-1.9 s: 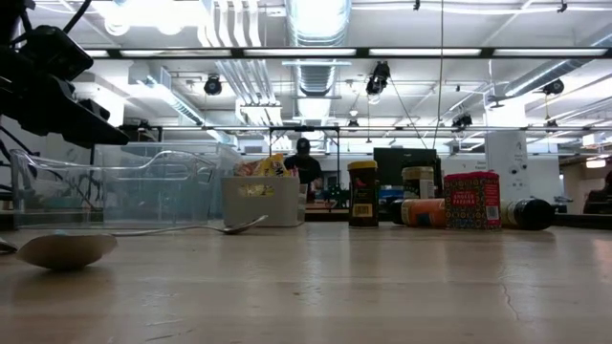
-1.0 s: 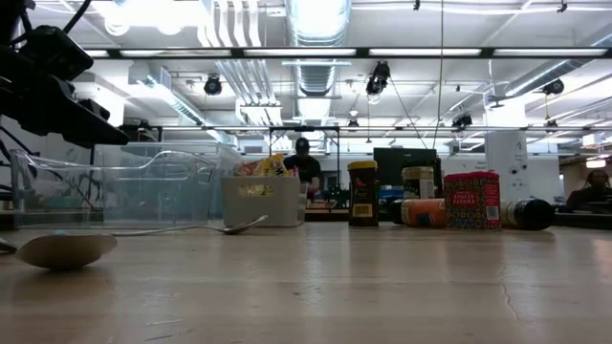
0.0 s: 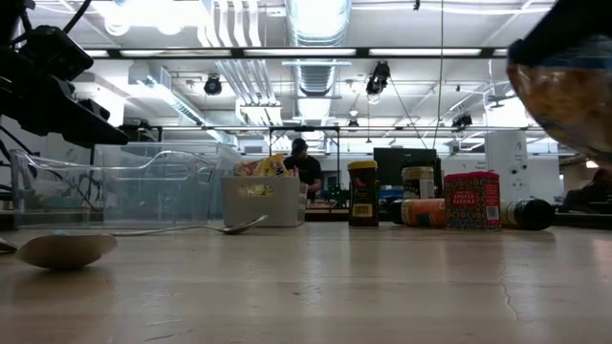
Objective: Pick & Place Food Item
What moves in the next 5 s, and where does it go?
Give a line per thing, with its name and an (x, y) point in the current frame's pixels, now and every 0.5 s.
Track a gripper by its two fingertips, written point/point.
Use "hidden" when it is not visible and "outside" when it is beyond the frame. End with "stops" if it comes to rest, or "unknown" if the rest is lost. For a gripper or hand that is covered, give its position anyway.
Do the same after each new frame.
blue and white snack bag: (577, 109) (504, 98) (410, 94) (341, 97) (314, 111) (313, 114) (300, 135) (283, 161) (278, 171) (276, 178) (275, 179)
robot's right gripper: (511, 61)/(512, 64) (447, 53)/(448, 54) (361, 51)/(362, 52) (302, 64)/(303, 65) (297, 78)/(298, 78) (304, 80)/(304, 80) (278, 112)/(279, 112) (257, 135)/(258, 136) (247, 139)/(248, 139) (244, 156)/(245, 157) (246, 158)/(246, 159)

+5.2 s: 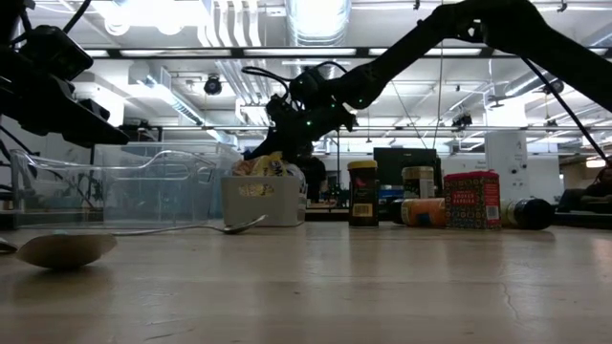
robot's right gripper: (246, 159)/(246, 160) (244, 158)/(246, 161) (242, 131)/(246, 139) (262, 153)/(268, 158) (254, 156)/(260, 161) (253, 159)/(260, 165) (246, 154)/(254, 160) (244, 162)/(251, 168) (241, 165)/(249, 170) (241, 151)/(248, 157) (247, 109)/(253, 116)

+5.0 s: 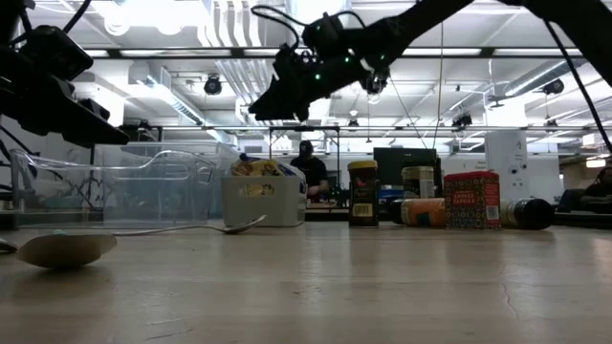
robot's right gripper: (247, 109)/(253, 116) (255, 68)/(262, 75) (276, 50)/(283, 59) (302, 46)/(309, 55) (362, 26)/(360, 41) (399, 55)/(401, 72) (402, 64)/(404, 81) (402, 63)/(404, 81) (402, 64)/(404, 81) (387, 86)/(397, 99) (347, 110)/(366, 114)

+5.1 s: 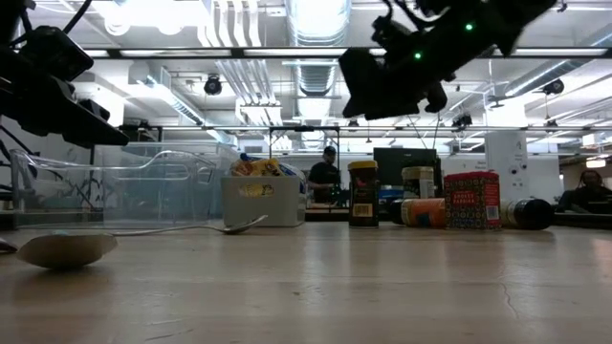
dark spice jar with yellow lid: (363, 194) (363, 194) (363, 194) (363, 194) (363, 194) (363, 194) (363, 194) (364, 194) (364, 194) (362, 183) (338, 142)
robot's right gripper: (345, 115)/(365, 118) (340, 108)/(358, 113) (344, 117)/(362, 123) (340, 143)/(369, 149) (338, 162)/(369, 163) (347, 177)/(381, 176) (342, 190)/(376, 191) (347, 190)/(370, 190) (349, 190)/(369, 190) (347, 184)/(367, 185) (323, 131)/(341, 135)

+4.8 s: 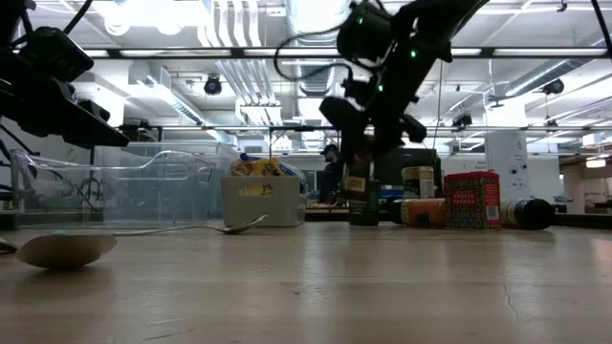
dark spice jar with yellow lid: (359, 168) (307, 102) (262, 79) (238, 97) (224, 122) (220, 141) (177, 181) (145, 206) (136, 207) stops
robot's right gripper: (341, 164)/(360, 166) (292, 77)/(308, 84) (255, 61)/(267, 70) (216, 80)/(228, 86) (202, 111)/(213, 114) (208, 128)/(219, 130) (207, 127)/(221, 130) (206, 127)/(221, 130) (196, 90)/(208, 98) (197, 59)/(207, 66) (181, 30)/(190, 38)

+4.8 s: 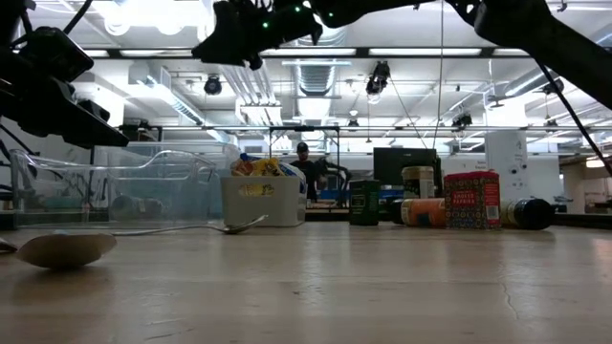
robot's right gripper: (194, 51)/(201, 58) (160, 27)/(171, 36) (259, 72)/(272, 75) (339, 96)/(351, 100) (361, 126)/(374, 129) (358, 156)/(377, 157) (346, 170)/(372, 171) (348, 177)/(374, 180) (350, 188)/(377, 191) (351, 191)/(376, 194) (357, 191)/(371, 193)

